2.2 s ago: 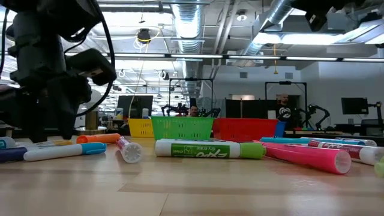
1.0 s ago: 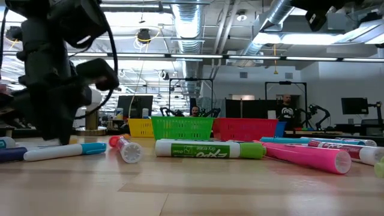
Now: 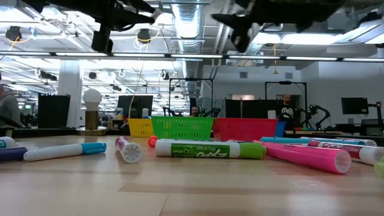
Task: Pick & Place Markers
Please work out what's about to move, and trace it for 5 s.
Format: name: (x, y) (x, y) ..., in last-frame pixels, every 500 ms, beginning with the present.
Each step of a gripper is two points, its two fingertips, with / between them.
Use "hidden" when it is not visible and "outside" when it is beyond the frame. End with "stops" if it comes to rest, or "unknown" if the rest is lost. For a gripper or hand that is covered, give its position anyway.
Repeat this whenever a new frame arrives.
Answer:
white marker with yellow cap: (155, 15) (156, 16) (156, 16) (157, 17) (157, 18) (158, 21) (157, 24) (157, 27) (166, 41) (210, 60) (238, 80)
orange highlighter: (155, 140) (171, 140) (190, 140) (209, 140) (219, 140) (227, 140) stops
robot's left gripper: (157, 21)/(158, 15) (158, 20)/(159, 14) (158, 19)/(159, 13) (159, 21)/(160, 16) (159, 24)/(160, 18) (159, 24)/(160, 19) (159, 26)/(160, 20) (158, 28)/(160, 21) (156, 22)/(159, 7) (156, 29)/(159, 16) (158, 48)/(162, 40)
robot's right gripper: outside/(210, 16) outside/(171, 16) outside/(161, 24) (162, 2)/(160, 27) (152, 14)/(153, 38) (152, 20)/(151, 44) (152, 25)/(152, 41) (153, 32)/(153, 35) (158, 44)/(158, 46) (208, 64)/(208, 65) (241, 93)/(241, 93)

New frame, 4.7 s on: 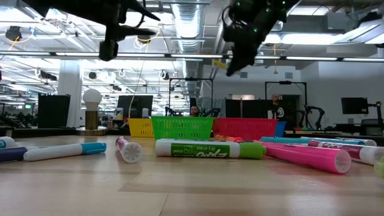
white marker with yellow cap: (230, 68) (243, 88) (257, 108) hidden hidden hidden hidden hidden hidden hidden hidden
robot's left gripper: (157, 34)/(160, 22) (157, 53)/(160, 46) (149, 59)/(153, 54) (147, 61)/(150, 56) (147, 61)/(150, 56) (153, 57)/(155, 51) (158, 49)/(160, 42) (153, 30)/(155, 18) (139, 33)/(144, 15) (104, 69)/(111, 59) (110, 53)/(116, 46)
robot's right gripper: (228, 76)/(228, 77) (248, 108)/(248, 108) (262, 127)/(262, 127) (262, 132)/(262, 132) (260, 132)/(259, 131) (245, 98)/(245, 100) (245, 30)/(242, 36) (266, 18)/(261, 27) (283, 24)/(276, 34) (293, 10)/(287, 20) (298, 10)/(292, 19)

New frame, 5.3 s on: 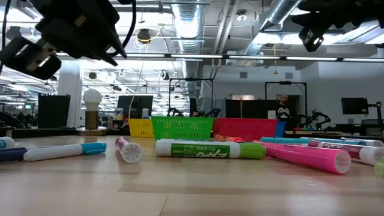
white marker with teal cap: (65, 151) (65, 151) (65, 151) (65, 151) (65, 151) (65, 151) (65, 151) (65, 151) (65, 151) (58, 151) (66, 138)
robot's left gripper: (117, 66)/(124, 59) (81, 98)/(89, 94) (92, 99)/(100, 95) (89, 101)/(99, 96) (79, 105)/(109, 90) (62, 135)/(94, 122) (67, 145)/(97, 135) (54, 153)/(84, 144) (55, 157)/(84, 149) (59, 160)/(71, 157) (68, 155)/(77, 152)

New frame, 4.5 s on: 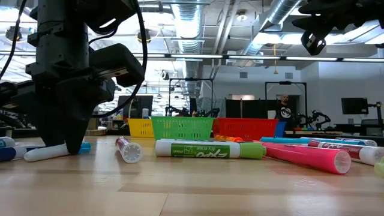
white marker with teal cap: (58, 151) (66, 138) (118, 72) (176, 31) (197, 34) (199, 31) (199, 31) (199, 31) (200, 36) (201, 44) (205, 63)
robot's left gripper: (59, 160)/(71, 157) (68, 155)/(77, 152) (123, 74)/(130, 69) (186, 32)/(190, 27) (197, 39)/(200, 33) (199, 35)/(202, 29) (199, 35)/(201, 30) (199, 36)/(201, 31) (197, 39)/(202, 28) (182, 46)/(192, 26) (144, 27)/(151, 11)
robot's right gripper: (298, 14)/(293, 24) (298, 14)/(293, 24) (297, 10)/(291, 20) outside/(262, 9) (244, 13)/(240, 25) (217, 11)/(211, 39) (192, 15)/(188, 45) (189, 26)/(188, 37) (189, 32)/(188, 35) (189, 39)/(189, 42) (195, 60)/(195, 62)

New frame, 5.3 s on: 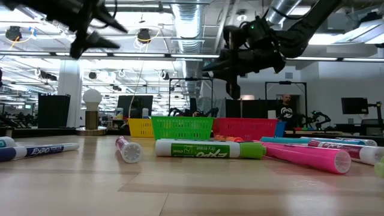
white marker with teal cap: (208, 74) (223, 78) (246, 83) (253, 97) (255, 110) hidden hidden hidden hidden hidden hidden
robot's left gripper: (121, 49)/(127, 35) (107, 73)/(113, 61) (112, 61)/(116, 51) (113, 65)/(118, 58) (113, 66)/(118, 58) (113, 66)/(118, 58) (115, 63)/(119, 55) (118, 59)/(118, 48) (115, 55)/(111, 41) (117, 51)/(114, 34) (117, 52)/(114, 35)
robot's right gripper: (201, 72)/(202, 74) (215, 79)/(215, 80) (242, 90)/(243, 91) (253, 105)/(254, 105) (260, 121)/(260, 120) (263, 129)/(263, 129) (254, 115)/(254, 115) (248, 67)/(248, 67) (260, 55)/(260, 55) (273, 42)/(273, 42) (287, 56)/(287, 56)

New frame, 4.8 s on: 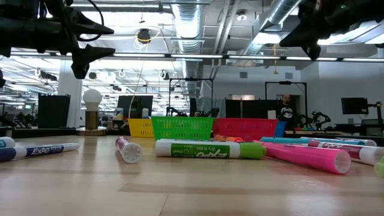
robot's left gripper: (117, 51)/(114, 34) (118, 60)/(117, 44) (119, 69)/(118, 53) stops
robot's right gripper: (280, 46)/(280, 46) (310, 84)/(310, 84) (319, 90)/(319, 90) (310, 81)/(310, 81) (299, 77)/(299, 77) (288, 96)/(287, 100) (282, 122)/(280, 126) (287, 145)/(284, 146) (285, 129)/(282, 132) (290, 145)/(289, 146) (292, 152)/(291, 152)

